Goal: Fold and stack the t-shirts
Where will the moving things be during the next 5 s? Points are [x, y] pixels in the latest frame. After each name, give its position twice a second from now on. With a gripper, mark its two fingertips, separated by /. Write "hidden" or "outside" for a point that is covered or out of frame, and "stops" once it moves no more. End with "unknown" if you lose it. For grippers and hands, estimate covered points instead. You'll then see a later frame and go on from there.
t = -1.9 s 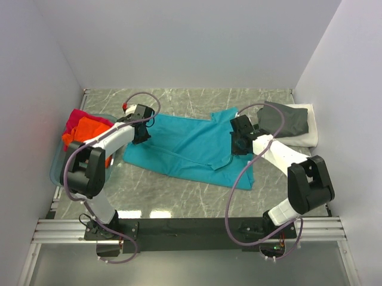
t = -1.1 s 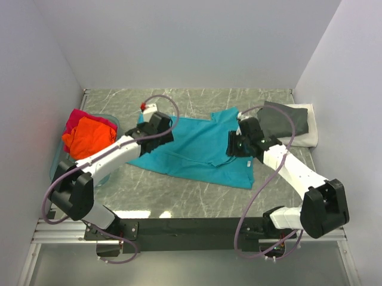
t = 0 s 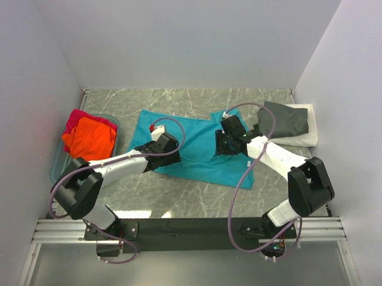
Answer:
robot's left gripper: [163, 161]/[177, 157] [149, 163]/[167, 158] [147, 165]/[165, 159] [154, 174]/[171, 166] [146, 155]/[165, 145] [132, 123]/[145, 115] [129, 121]/[139, 115] [126, 128]/[134, 122] [130, 126]/[131, 126] stops
robot's right gripper: [217, 153]/[225, 152] [228, 171]/[238, 171] [229, 168]/[239, 170] [236, 160]/[245, 162] [238, 161]/[247, 163] [236, 157]/[245, 159] [234, 161]/[243, 163] [233, 161]/[242, 163] [231, 152]/[241, 153] [220, 103]/[229, 105] [217, 101]/[225, 103]

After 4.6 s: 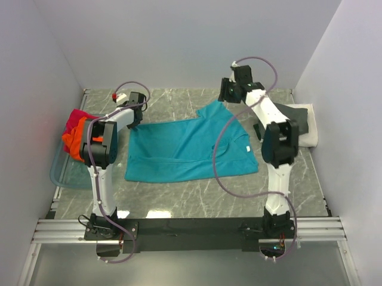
robot's right gripper: [219, 100]/[227, 101] [217, 100]/[226, 102] [216, 99]/[225, 101] [214, 102]/[221, 103] [218, 104]/[218, 104] [222, 113]/[222, 113] [224, 116]/[224, 116] [224, 93]/[230, 95] [217, 102]/[227, 105] [220, 109]/[220, 109] [221, 106]/[221, 106]

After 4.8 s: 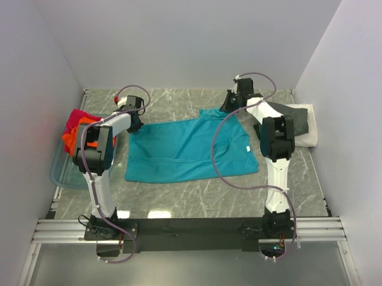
teal t-shirt: [192, 148] [192, 149] [191, 154] [191, 158] stops
robot's left gripper: [134, 130]/[134, 129] [131, 124]/[132, 124] [131, 135]/[131, 135] [127, 144]/[127, 143] [123, 154]/[138, 147] [146, 144]/[163, 137] [160, 148]/[176, 143] stops
robot's right gripper: [220, 110]/[220, 110] [224, 114]/[224, 114] [231, 129]/[231, 129] [235, 140]/[235, 140] [237, 149]/[245, 151] [223, 138]/[232, 139] [209, 139]/[217, 139] [211, 145]/[211, 145] [214, 158]/[216, 158] [210, 146]/[219, 145] [209, 144]/[218, 144]

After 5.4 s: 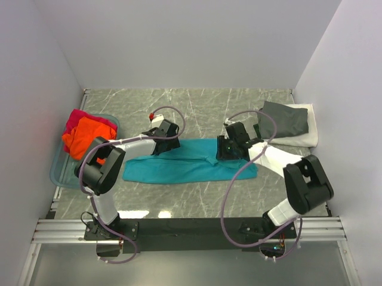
robot's left gripper: [157, 149]/[174, 144] [157, 149]/[174, 144] [175, 148]/[192, 147] [180, 147]/[198, 147] [181, 148]/[199, 148] [192, 147]/[210, 147] [198, 153]/[216, 155] [197, 158]/[214, 159] stops
robot's right gripper: [216, 157]/[225, 157] [219, 160]/[228, 159] [230, 150]/[239, 152] [230, 154]/[238, 156] [233, 154]/[233, 154] [232, 162]/[234, 162] [233, 162]/[242, 164] [235, 155]/[243, 157] [236, 150]/[243, 152] [239, 149]/[246, 151] [238, 147]/[240, 148]

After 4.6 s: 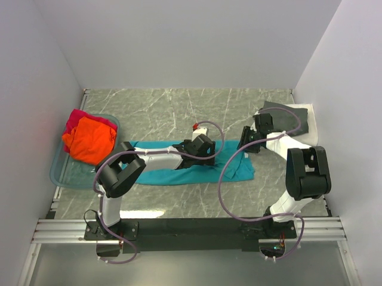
robot's left gripper: [195, 158]/[212, 160] [195, 158]/[212, 160] [194, 158]/[211, 160] [188, 164]/[205, 167] [190, 157]/[209, 160] [180, 160]/[199, 161] [170, 169]/[189, 169] [181, 167]/[200, 166] [194, 158]/[213, 157] [137, 162]/[152, 154] [130, 166]/[139, 159]
robot's right gripper: [238, 148]/[245, 150] [239, 145]/[239, 145] [237, 133]/[238, 133] [236, 133]/[241, 135] [231, 144]/[237, 145] [216, 170]/[223, 170] [214, 171]/[221, 172] [219, 161]/[225, 162] [224, 146]/[231, 147] stops

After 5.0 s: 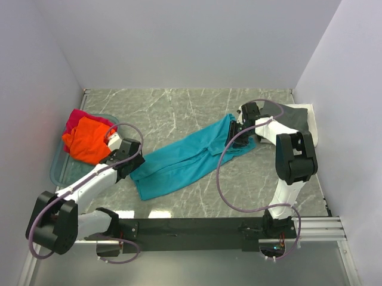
robot's left gripper: [130, 166]/[139, 159] [128, 166]/[134, 161] [125, 167]/[131, 162] [126, 167]/[131, 163] [127, 168]/[131, 165] [127, 166]/[127, 166] [126, 164]/[129, 162] [128, 162]/[132, 158] [131, 162]/[135, 159] [130, 160]/[130, 160] [126, 161]/[126, 161]
robot's right gripper: [226, 145]/[232, 147] [227, 142]/[233, 144] [224, 118]/[231, 119] [227, 118]/[235, 119] [228, 122]/[229, 122] [234, 123]/[234, 123] stops

